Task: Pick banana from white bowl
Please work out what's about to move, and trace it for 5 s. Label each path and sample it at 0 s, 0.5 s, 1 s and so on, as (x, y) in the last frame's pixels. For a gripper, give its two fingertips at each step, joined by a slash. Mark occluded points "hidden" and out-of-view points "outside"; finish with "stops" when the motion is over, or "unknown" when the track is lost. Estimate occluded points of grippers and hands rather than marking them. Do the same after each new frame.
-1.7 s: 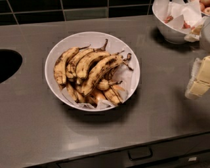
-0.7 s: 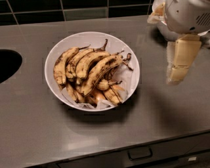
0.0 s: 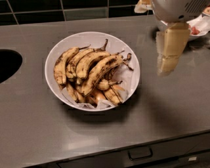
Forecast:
robot gripper: (136, 11)/(162, 74) (108, 3)/(134, 56) (89, 0)/(118, 48) (77, 2)/(109, 47) (68, 9)/(102, 51) (61, 16)/(98, 56) (62, 25)/(99, 64) (63, 34)/(100, 71) (63, 39)/(98, 72) (61, 39)/(97, 72) (60, 32)/(96, 67)

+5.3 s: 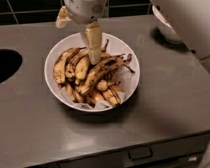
robot gripper: (58, 26)/(94, 63) (56, 19)/(94, 60) (56, 18)/(94, 60) (58, 23)/(92, 61) (62, 30)/(88, 63) (65, 37)/(88, 65) (68, 41)/(89, 67) (68, 42)/(89, 67) (70, 44)/(87, 65) (69, 46)/(87, 67) (70, 51)/(87, 72)

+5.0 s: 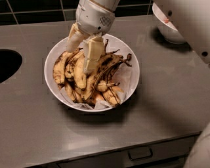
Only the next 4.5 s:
spotted yellow banana: (87, 64) (86, 65) (86, 65) (85, 65) (85, 65) (84, 65) (84, 65) (78, 61) (72, 57) (66, 49)
robot gripper: (70, 51)/(87, 72) (69, 52)/(87, 75) (68, 52)/(87, 75) (71, 56)/(87, 75) (73, 58)/(86, 74) (73, 59)/(85, 73) (73, 60)/(84, 73) (68, 54)/(77, 66) (64, 48)/(71, 59) (57, 39)/(65, 52)

